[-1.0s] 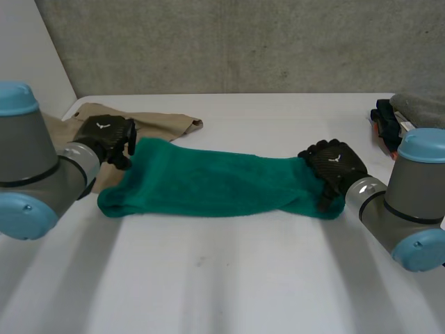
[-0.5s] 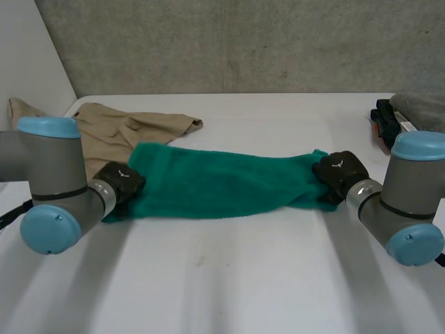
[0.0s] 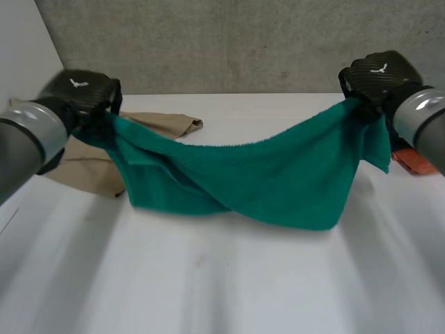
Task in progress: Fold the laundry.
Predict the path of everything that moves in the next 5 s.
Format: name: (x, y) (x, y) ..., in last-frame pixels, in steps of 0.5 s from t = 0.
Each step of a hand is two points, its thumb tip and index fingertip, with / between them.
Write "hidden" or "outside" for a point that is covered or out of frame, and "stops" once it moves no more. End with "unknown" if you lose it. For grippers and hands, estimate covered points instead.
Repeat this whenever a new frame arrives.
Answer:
green towel: (245, 172) (229, 190) (231, 189) (228, 178) (226, 137) (225, 97) (221, 113) (215, 169) (211, 167) (216, 174) (223, 183)
left robot hand: (109, 129)/(115, 113) (134, 185)/(146, 135) (117, 197)/(140, 148) (120, 190)/(141, 142) (122, 143)/(136, 105) (124, 96)/(132, 69) (131, 117)/(138, 97) (134, 209)/(149, 170) (183, 242)/(196, 182) (167, 223)/(177, 174) (130, 191)/(138, 161)
right robot hand: (360, 116)/(348, 99) (320, 167)/(307, 116) (329, 236)/(308, 191) (318, 193)/(303, 164) (324, 146)/(311, 119) (329, 99)/(319, 74) (322, 117)/(311, 92) (310, 179)/(298, 154) (279, 135)/(270, 111) (290, 138)/(281, 117) (314, 156)/(303, 138)

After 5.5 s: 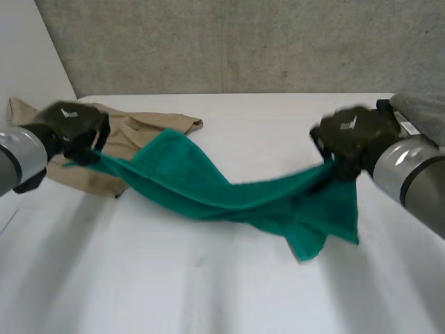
green towel: (230, 192) (216, 159) (201, 126) (212, 151) (230, 191) (244, 221) (241, 208) (237, 195) (244, 227) (247, 218) (245, 208)
left robot hand: (93, 159)/(99, 148) (92, 133)/(98, 121) (91, 107)/(96, 94) (95, 142)/(101, 130) (99, 194)/(109, 181) (101, 234)/(113, 222) (94, 232)/(106, 219) (86, 229)/(98, 217) (81, 218)/(103, 195) (110, 160)/(123, 141) (110, 162)/(122, 142)
right robot hand: (337, 174)/(326, 159) (334, 161)/(323, 143) (331, 147)/(319, 127) (353, 173)/(339, 156) (381, 209)/(365, 196) (404, 235)/(386, 226) (405, 226)/(389, 216) (407, 216)/(392, 207) (398, 198)/(382, 185) (369, 244)/(344, 185) (364, 305)/(336, 239)

